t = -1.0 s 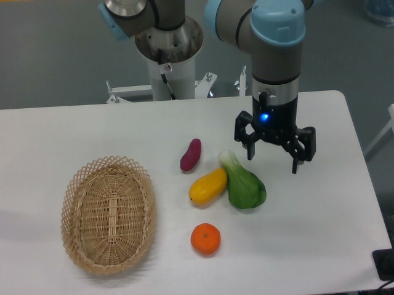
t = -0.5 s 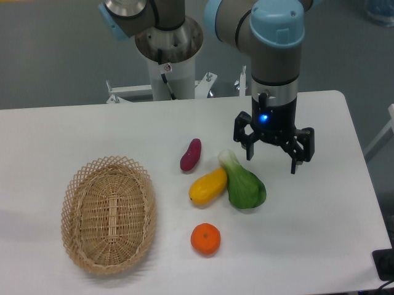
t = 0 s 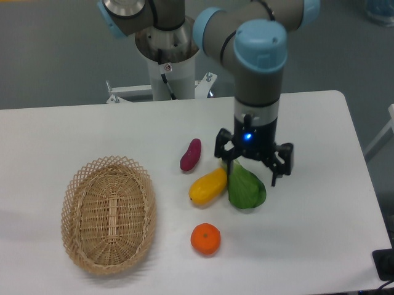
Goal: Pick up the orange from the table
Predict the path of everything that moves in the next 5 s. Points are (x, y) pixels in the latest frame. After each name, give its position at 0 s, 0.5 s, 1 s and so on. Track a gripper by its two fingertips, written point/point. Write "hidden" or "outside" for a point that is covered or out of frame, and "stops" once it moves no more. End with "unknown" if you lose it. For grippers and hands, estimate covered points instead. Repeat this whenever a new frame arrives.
round orange fruit: (206, 239) (206, 239) (206, 239) (206, 239) (206, 239) (206, 239) (205, 240) (206, 241) (222, 229) (244, 211) (256, 199)
gripper: (273, 182)/(233, 171) (240, 210)/(202, 204) (236, 231)/(199, 228) (223, 234)/(189, 231) (224, 241)/(190, 237) (220, 240)/(187, 236) (219, 239)/(191, 237) (218, 241)/(194, 239) (241, 239)/(213, 235) (268, 214)/(239, 208) (271, 203)/(243, 195)

